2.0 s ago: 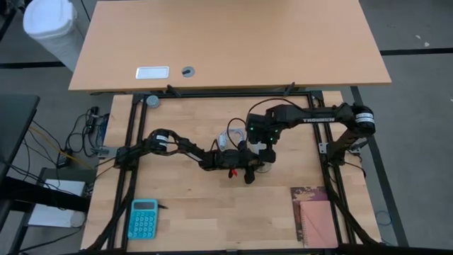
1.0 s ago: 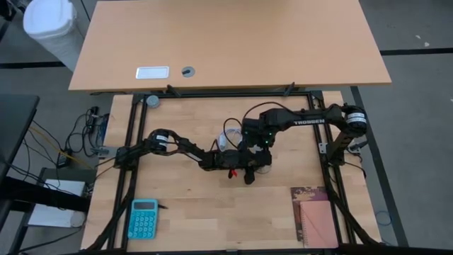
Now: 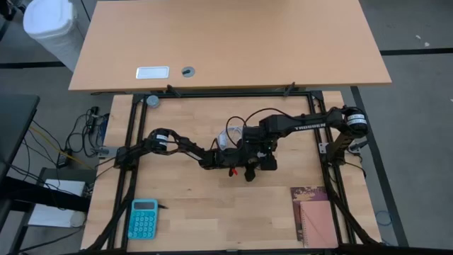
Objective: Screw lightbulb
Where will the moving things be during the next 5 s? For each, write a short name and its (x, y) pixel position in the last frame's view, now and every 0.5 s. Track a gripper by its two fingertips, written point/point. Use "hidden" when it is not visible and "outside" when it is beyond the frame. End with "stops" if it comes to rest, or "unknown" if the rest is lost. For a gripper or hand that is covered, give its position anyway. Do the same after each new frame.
white lightbulb: (259, 152) (256, 150) (254, 148) (253, 148) (255, 149) (261, 149) (292, 148) (302, 149) (306, 150) (301, 151) (301, 152)
robot's right gripper: (265, 161)/(264, 150) (261, 158)/(265, 149) (255, 154)/(263, 147) (259, 154)/(266, 144) (259, 158)/(266, 145) (263, 157)/(262, 142) (277, 154)/(278, 140) (295, 155)/(298, 143) (298, 158)/(296, 143) (298, 159)/(295, 145) (298, 160)/(296, 150)

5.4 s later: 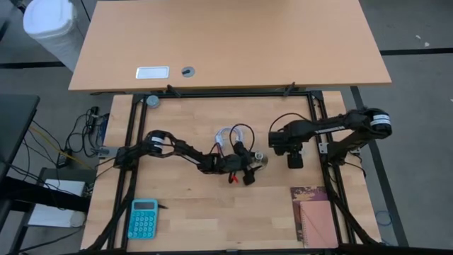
white lightbulb: hidden hidden (281, 151) (287, 154) (296, 153) hidden hidden hidden hidden hidden hidden
metal lamp socket base: (259, 159) (256, 158) (257, 162) (255, 162) (252, 163) stops
robot's left gripper: (258, 155)/(262, 166) (255, 153)/(259, 164) (256, 156)/(259, 169) (248, 152)/(250, 166) (243, 152)/(246, 165) (238, 154)/(240, 167) (229, 152)/(231, 164) (228, 152)/(231, 164) (226, 155)/(229, 167) stops
robot's right gripper: (293, 157)/(292, 148) (279, 158)/(279, 149) (274, 158)/(275, 149) (271, 157)/(271, 148) (288, 157)/(293, 149) (297, 155)/(302, 147) (303, 153)/(307, 141) (288, 134)/(296, 124) (285, 133)/(297, 128) (282, 130)/(294, 128) (277, 126)/(288, 124)

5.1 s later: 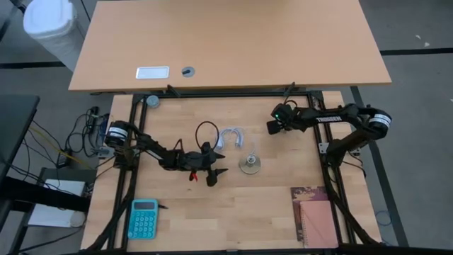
white lightbulb: hidden hidden hidden hidden (257, 145) (260, 148) (261, 149) (259, 151) (255, 154) stops
robot's left gripper: (226, 158)/(228, 169) (225, 158)/(228, 169) (225, 157)/(228, 169) (225, 154)/(228, 165) (219, 147)/(222, 158) (238, 146)/(242, 158) (239, 147)/(242, 158) (239, 151)/(242, 161) (238, 150)/(242, 159) (234, 151)/(239, 161) (238, 149)/(242, 160)
robot's right gripper: (275, 127)/(286, 124) (276, 130)/(286, 125) (278, 131)/(284, 129) (271, 132)/(276, 128) (253, 144)/(257, 139) (256, 153)/(259, 147) (255, 154)/(258, 147) (254, 155)/(257, 148) (247, 160)/(249, 152) stops

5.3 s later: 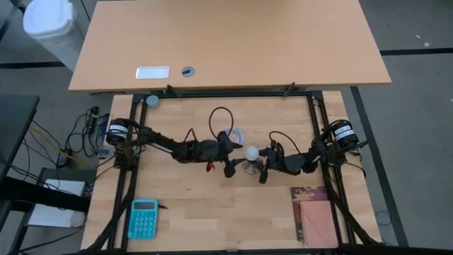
white lightbulb: (252, 154) (254, 155) (255, 156) (256, 158) (256, 160) (256, 160) (257, 157) (260, 161) (259, 161) (257, 160) (255, 159)
robot's left gripper: (243, 146)/(246, 158) (245, 149)/(247, 160) (254, 152)/(255, 164) (254, 153)/(255, 165) (255, 154)/(255, 165) (254, 153)/(254, 163) (254, 153)/(254, 163) (253, 156)/(253, 166) (252, 155)/(252, 164) stops
robot's right gripper: (247, 160)/(249, 153) (247, 161)/(250, 152) (247, 162)/(250, 152) (247, 163)/(250, 152) (247, 167)/(250, 153) (247, 172)/(249, 157) (248, 171)/(251, 155) (252, 168)/(254, 153) (248, 167)/(250, 153) stops

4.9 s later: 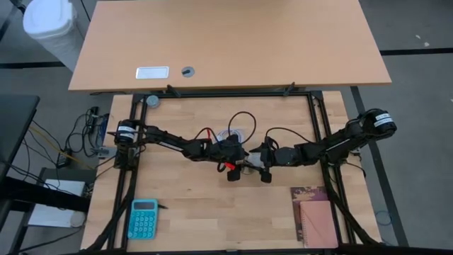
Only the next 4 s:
metal lamp socket base: (247, 164) (247, 164) (247, 164) (245, 164) (244, 164) (243, 164) (248, 164) (254, 164) (256, 164)
robot's left gripper: (249, 156)/(249, 166) (249, 156)/(249, 166) (249, 156)/(249, 166) (244, 151)/(244, 162) (237, 154)/(238, 164) (239, 159)/(240, 168) (243, 160)/(245, 170) (246, 160)/(247, 169) (250, 159)/(252, 169)
robot's right gripper: (248, 165)/(249, 151) (248, 164)/(249, 152) (247, 164)/(248, 152) (244, 163)/(245, 152) (248, 161)/(249, 150) (246, 163)/(246, 152) (247, 163)/(247, 153) (252, 163)/(252, 153) (258, 162)/(258, 151)

